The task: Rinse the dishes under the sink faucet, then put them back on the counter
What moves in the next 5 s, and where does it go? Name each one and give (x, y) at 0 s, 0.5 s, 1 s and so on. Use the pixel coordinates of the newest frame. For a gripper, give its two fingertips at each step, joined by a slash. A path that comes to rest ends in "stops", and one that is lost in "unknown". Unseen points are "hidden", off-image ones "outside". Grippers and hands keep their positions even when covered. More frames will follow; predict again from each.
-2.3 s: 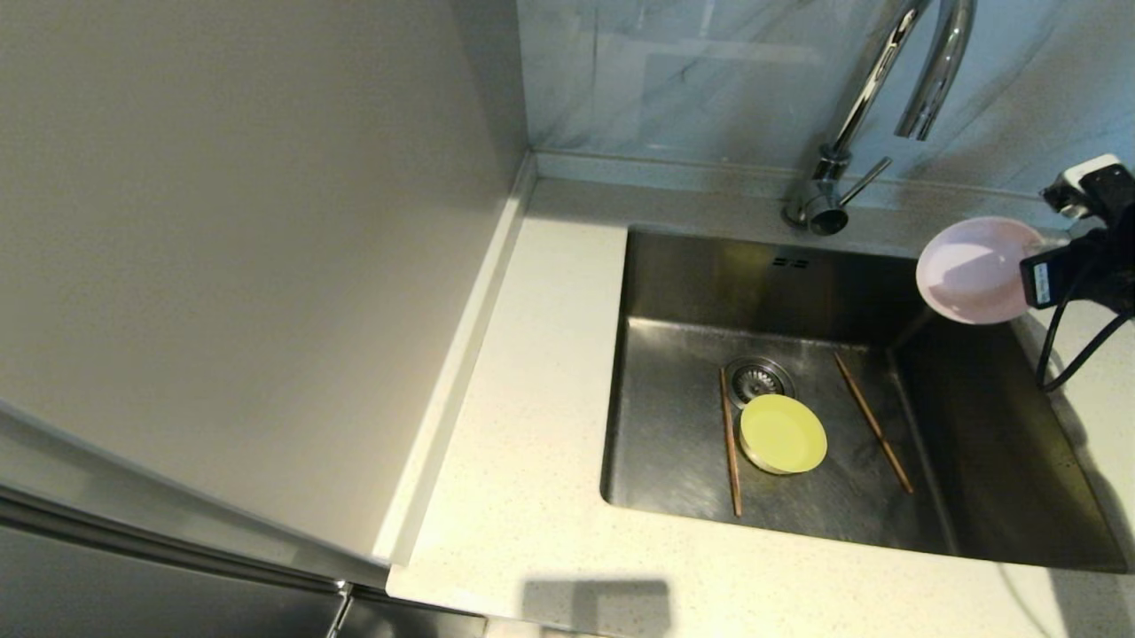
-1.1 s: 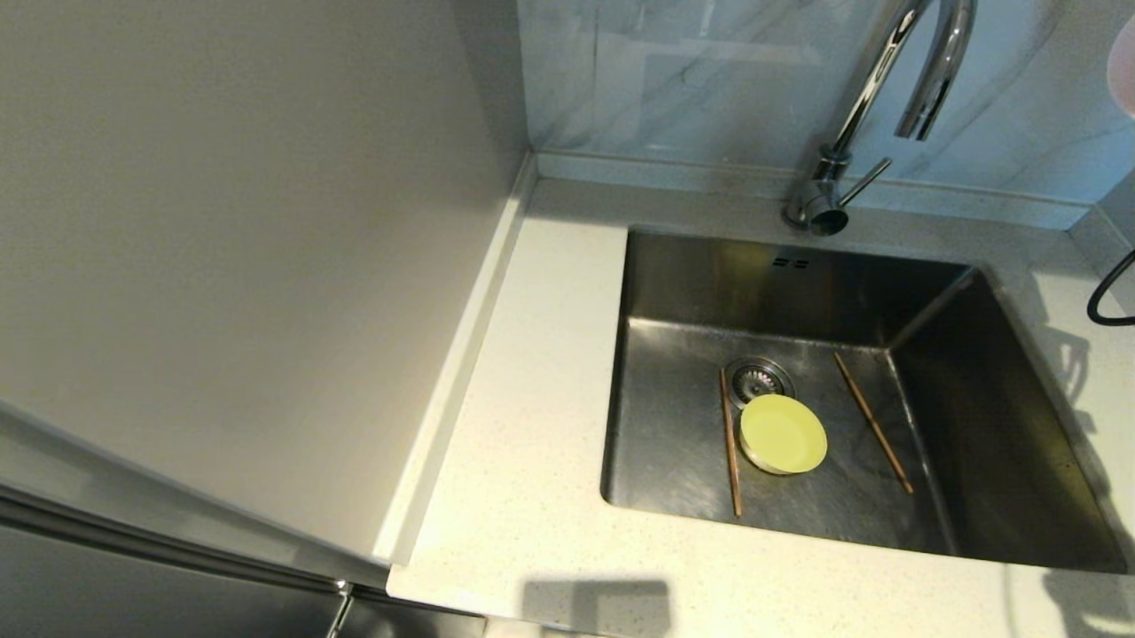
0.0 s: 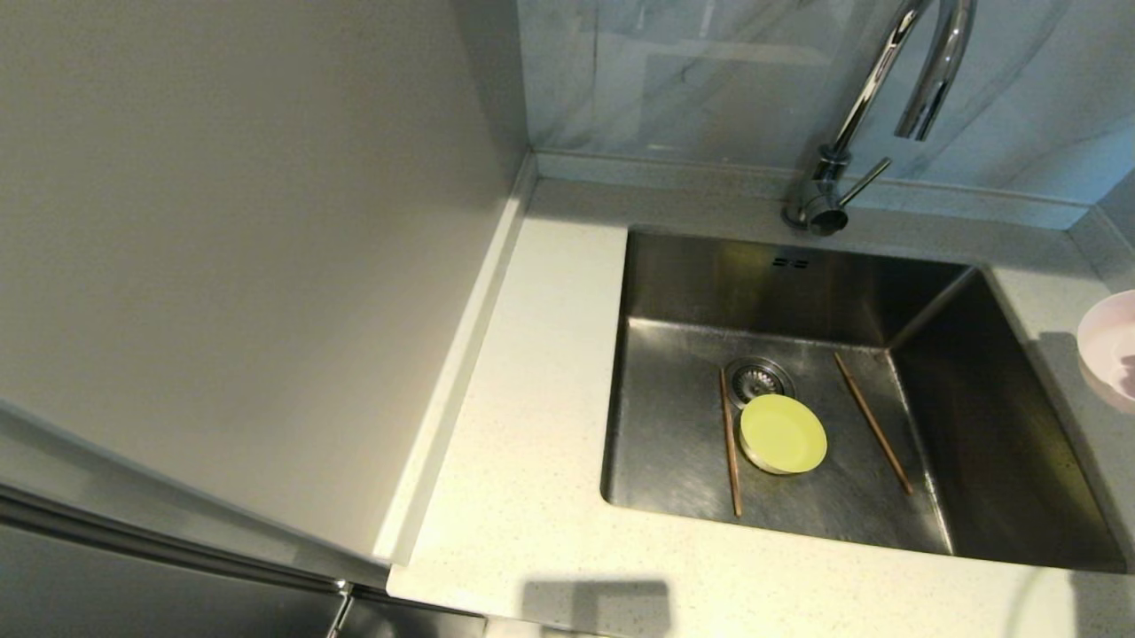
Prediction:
pink bowl: (1133, 353) (1108, 322) (1084, 307) stops
robot's right gripper: outside outside outside (1116, 292)/outside (1087, 229)/outside (1098, 157)/outside outside (1129, 274)/outside (1023, 328)/(1115, 318) (886, 379)/(959, 357) (845, 408)/(911, 387)

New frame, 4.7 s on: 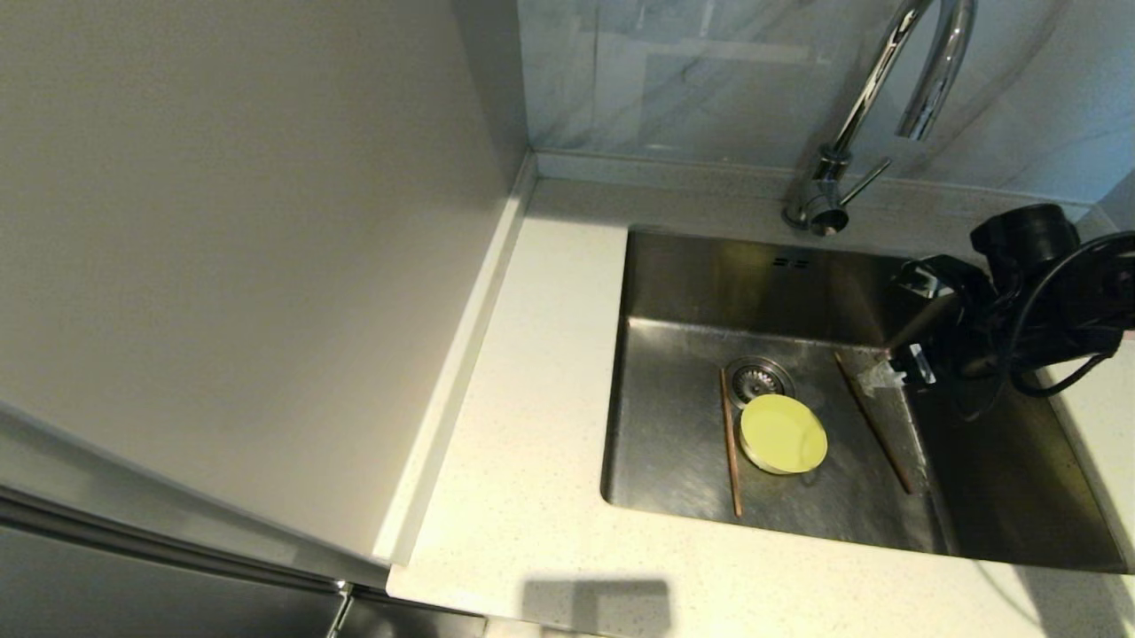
yellow bowl: (782, 434) (782, 434) (782, 434) (782, 434) (782, 434) (782, 433) (786, 418) (789, 401) (816, 380) (868, 354) (903, 323)
wooden chopstick: (731, 441) (731, 441) (731, 441) (731, 441) (731, 441) (731, 441) (731, 441) (728, 442) (694, 445) (660, 448) (666, 448)
robot's right gripper: (866, 388)/(937, 366) (836, 409)/(900, 389) (815, 430)/(875, 408) (796, 439)/(851, 416) (786, 439)/(841, 417) (790, 433)/(830, 417) (808, 414)/(809, 413) (817, 395)/(819, 394) (850, 372)/(852, 371) (904, 347)/(906, 346) (948, 320)/(950, 319)

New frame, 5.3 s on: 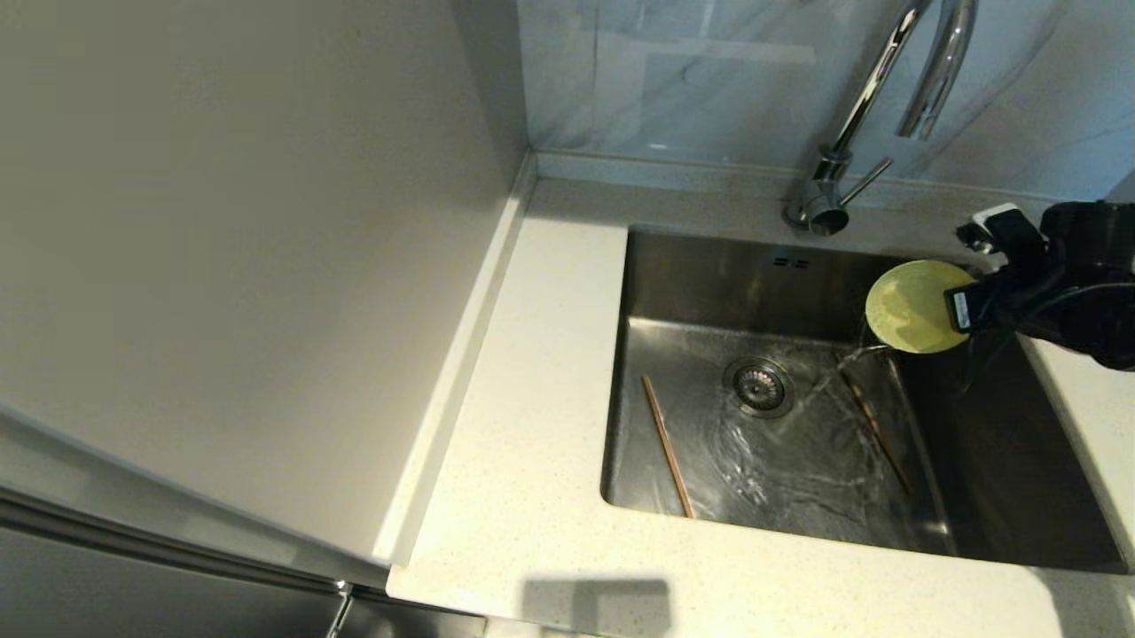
yellow bowl: (922, 307) (973, 259) (1018, 202) (1025, 192) (1036, 195) (1053, 218) (1079, 275) (1117, 381) (1133, 436) stops
robot's right gripper: (962, 295)/(964, 294) (1018, 241)/(1021, 240) (1072, 191)/(1076, 190) (1107, 136)/(1111, 136) (1087, 163)/(1091, 162) (1094, 171)/(1098, 170) outside outside outside outside outside

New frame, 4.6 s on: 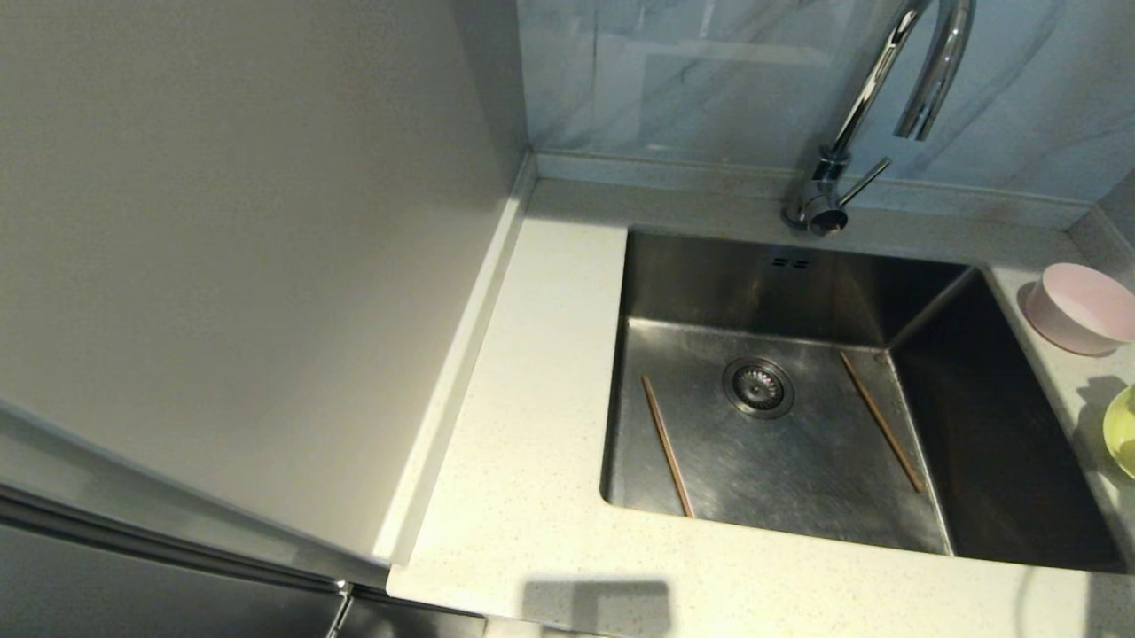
robot's right gripper: outside outside outside outside (1060, 358)/(1062, 357) (963, 389)/(971, 385) (890, 409)/(931, 387) (854, 413)/(902, 389) (869, 409)/(922, 388) (877, 415)/(930, 398) (871, 429)/(923, 410)

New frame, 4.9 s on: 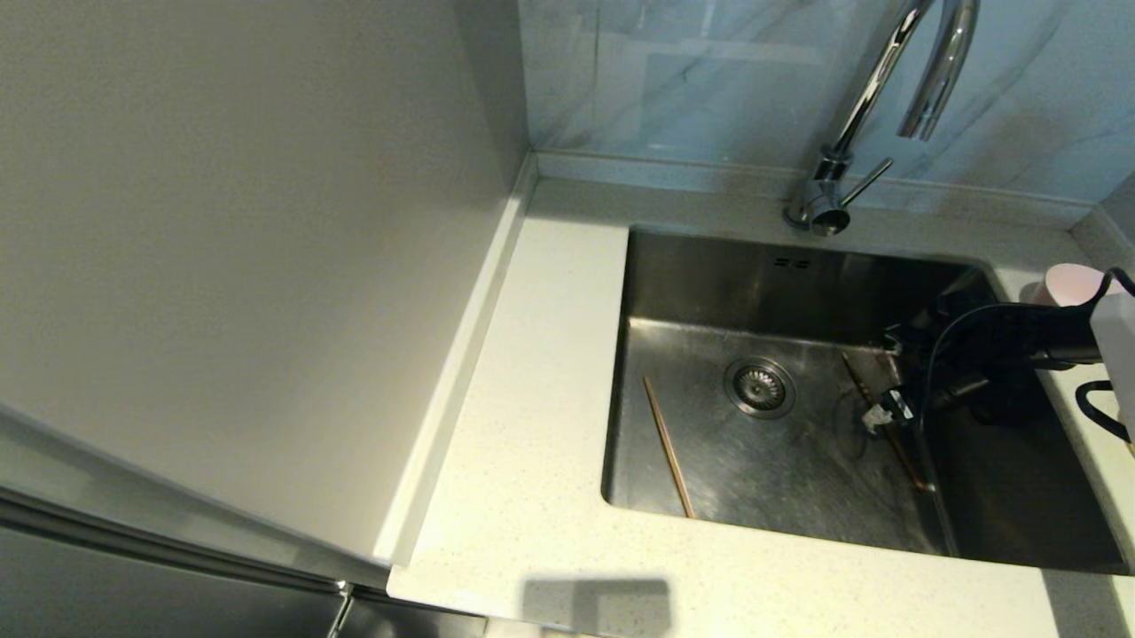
wooden chopstick: (881, 422) (881, 422) (881, 422) (881, 422) (881, 422) (885, 417) (905, 396) (918, 379) (928, 374) (942, 366) (983, 359)
robot's right gripper: (873, 427)/(925, 408) (858, 428)/(910, 408) (848, 426)/(900, 406) (849, 425)/(901, 405) (868, 421)/(887, 414) (878, 413)/(881, 412) (901, 389)/(903, 388) (929, 368)/(932, 368) (955, 382)/(958, 381) (971, 370)/(973, 369) (1006, 361)/(1009, 361)

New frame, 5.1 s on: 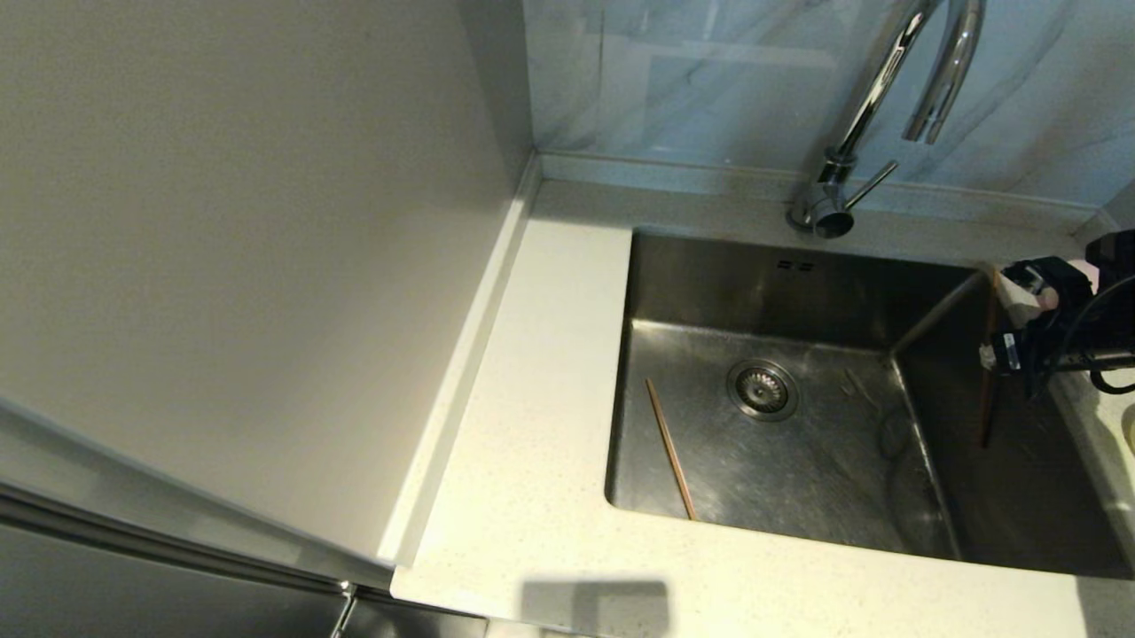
wooden chopstick: (990, 358) (981, 355) (954, 320) (941, 290) (960, 272) (992, 247) (1070, 208) (1121, 210) (1129, 232) (1133, 246) hidden
robot's right gripper: (1007, 362)/(1010, 361) (985, 360)/(988, 359) (924, 336)/(926, 335) (951, 271)/(954, 270) (961, 273)/(964, 273) (984, 250)/(986, 250) (1070, 211)/(1074, 210) outside outside outside outside

